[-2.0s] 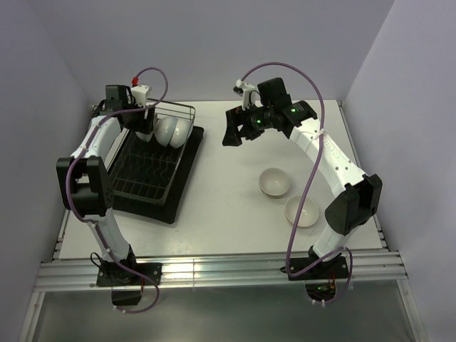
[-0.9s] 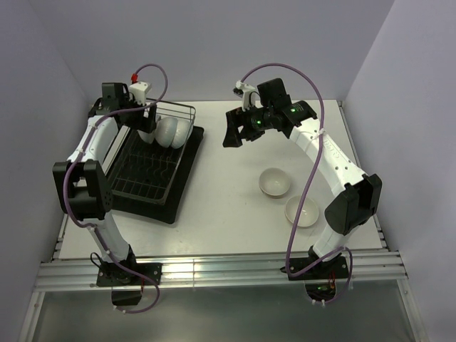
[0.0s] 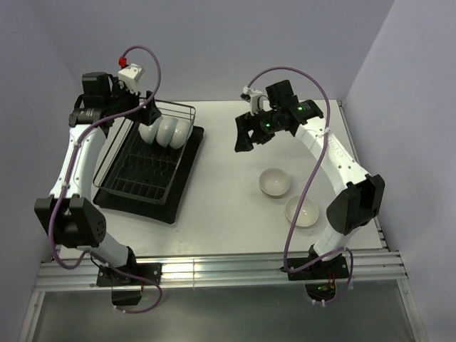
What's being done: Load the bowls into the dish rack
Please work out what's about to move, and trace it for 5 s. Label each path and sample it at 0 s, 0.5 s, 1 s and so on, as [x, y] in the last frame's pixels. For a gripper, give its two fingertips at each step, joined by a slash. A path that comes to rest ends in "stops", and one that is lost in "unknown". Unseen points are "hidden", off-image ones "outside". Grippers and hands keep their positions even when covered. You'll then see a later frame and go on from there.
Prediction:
tan patterned bowl: [274, 182] [274, 182] [274, 182] [274, 182] [269, 182] [245, 165] [220, 145] [207, 145] [200, 149] [204, 163] [214, 178]
robot's left gripper: [140, 103]/[161, 113] [151, 132]/[169, 144] [156, 143]/[171, 155] [157, 145]/[172, 156] [154, 147]/[171, 154] [154, 144]/[171, 151] [169, 147]/[181, 145] [184, 152]/[193, 145] [186, 157]/[197, 149] [175, 138]/[191, 140] [179, 135]/[186, 167]
robot's right gripper: [236, 149]/[251, 141] [273, 167]/[288, 160] [280, 177]/[295, 171] [281, 181]/[291, 177] [282, 182]/[282, 182] [253, 160]/[253, 160] [225, 142]/[225, 142] [215, 144]/[215, 144] [209, 147]/[209, 147] [212, 157]/[212, 157] [225, 179]/[226, 179]

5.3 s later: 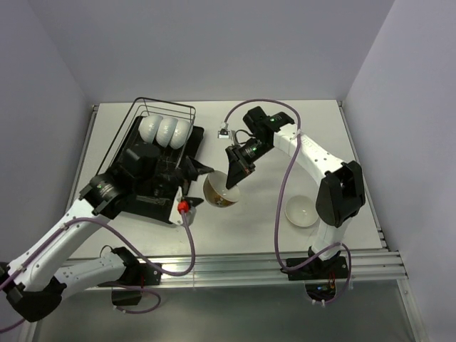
tan patterned bowl: [222, 189] [224, 194] [225, 195] [226, 198] [224, 200] [221, 203] [213, 190] [191, 158] [162, 156] [148, 167] [152, 179]
robot's left gripper: [213, 170]/[204, 199] [224, 187]/[210, 211] [225, 187]/[213, 208] [225, 191]/[214, 208] [223, 191]/[213, 209] [219, 193]/[210, 213] [212, 178]/[209, 200] [180, 139]/[184, 159] [144, 138]/[149, 155] [143, 158]/[146, 176] [145, 169]/[146, 187]
robot's right gripper: [227, 187]/[228, 187] [229, 193]/[229, 193] [228, 194]/[228, 194] [227, 196]/[227, 196] [224, 198]/[226, 198] [224, 193]/[229, 194] [233, 170]/[240, 173] [234, 169]/[241, 173] [234, 171]/[241, 175] [233, 176]/[241, 179] [232, 178]/[240, 181]

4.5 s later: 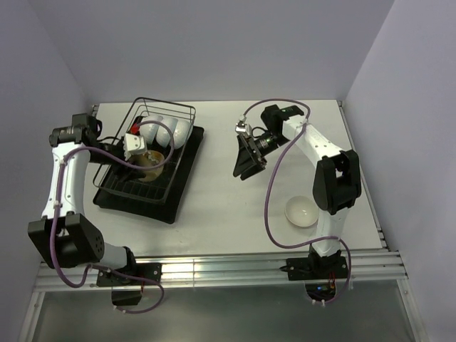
tan patterned bowl: [148, 166] [152, 179] [155, 184] [156, 182] [156, 180] [156, 176] [156, 173] [156, 172] [153, 179] [148, 187] [149, 187]
robot's left gripper: [143, 157]/[146, 175] [145, 168]/[146, 187] [151, 176]/[149, 193] [152, 174]/[151, 191] [154, 171]/[152, 191] [152, 159]/[151, 180] [156, 157]/[156, 177] [156, 155]/[160, 174] [158, 139]/[162, 159] [147, 143]/[151, 165] [136, 164]/[137, 189]
robot's right gripper: [233, 175]/[241, 179] [232, 178]/[240, 181] [232, 180]/[240, 183] [232, 180]/[240, 183] [231, 181]/[239, 184] [230, 184]/[237, 185] [230, 184]/[237, 186] [230, 184]/[238, 185] [233, 182]/[242, 183] [243, 180]/[253, 178] [240, 184]/[250, 181]

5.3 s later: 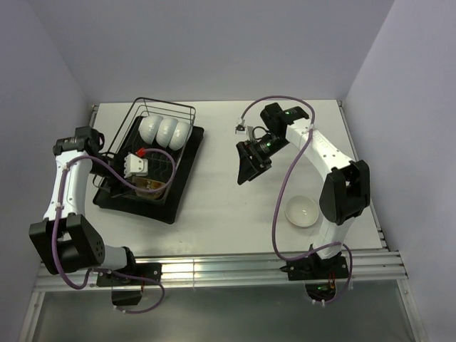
tan patterned bowl: [150, 187] [151, 185] [152, 178] [152, 173] [152, 173] [152, 173] [152, 173] [152, 173] [152, 173] [152, 173] hidden
tan patterned bowl: [301, 212] [301, 212] [301, 212] [301, 212] [301, 212] [301, 212] [301, 212] [299, 208] [281, 195] [250, 185] [228, 194]
robot's left gripper: [136, 167]/[136, 192] [142, 163]/[142, 188] [145, 155]/[147, 178] [157, 154]/[159, 174] [157, 141]/[161, 164] [147, 124]/[164, 142] [150, 146]/[167, 159] [152, 152]/[169, 162] [150, 153]/[168, 162] [167, 163]/[175, 187] [207, 187]/[197, 213]
robot's right gripper: [238, 183]/[248, 180] [238, 184]/[247, 180] [238, 184]/[247, 180] [238, 184]/[247, 180] [239, 184]/[248, 180] [270, 185]/[282, 181] [303, 198]/[315, 193] [309, 202]/[313, 200] [296, 193]/[296, 193] [253, 174]/[253, 174] [235, 188]/[235, 188]

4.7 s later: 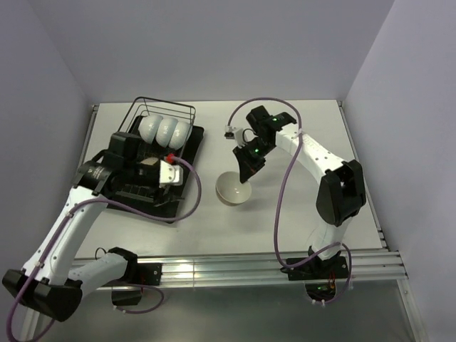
tan patterned bowl: [234, 188] [224, 197] [219, 199] [210, 192] [206, 185] [208, 182] [207, 185] [207, 186] hidden hidden hidden
robot's left gripper: [185, 170]/[184, 198] [215, 196]/[203, 220] [213, 216]/[212, 217] [210, 216]/[210, 216] [203, 189]/[203, 190] [207, 186]/[207, 187] [207, 189]/[207, 189] [208, 190]/[208, 191] stops
robot's right gripper: [242, 181]/[242, 181] [232, 191]/[232, 191] [226, 190]/[227, 190] [223, 179]/[232, 170] [243, 137]/[256, 120] [245, 184]/[241, 152] [226, 203]/[217, 173] [217, 202]/[208, 173] [217, 205]/[207, 179] stops

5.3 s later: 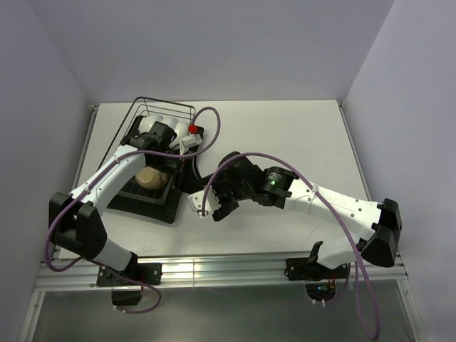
tan patterned bowl: hidden hidden [207, 201] [170, 178] [138, 161] [122, 167] [110, 173] [111, 172] [113, 171] stops
robot's left gripper: [208, 193]/[207, 195] [206, 181]/[203, 186] [182, 136]/[185, 144] [140, 118]/[148, 125] [118, 121]/[128, 127] [111, 123]/[120, 126] [107, 125]/[116, 127] [108, 128]/[116, 130] stops
robot's right gripper: [215, 203]/[207, 182] [221, 209]/[212, 189] [217, 211]/[209, 190] [176, 187]/[177, 166] [139, 170]/[146, 154] [121, 167]/[131, 154] [110, 181]/[120, 167] [111, 181]/[121, 168] [111, 181]/[121, 168] [111, 178]/[121, 164] [110, 176]/[121, 162]

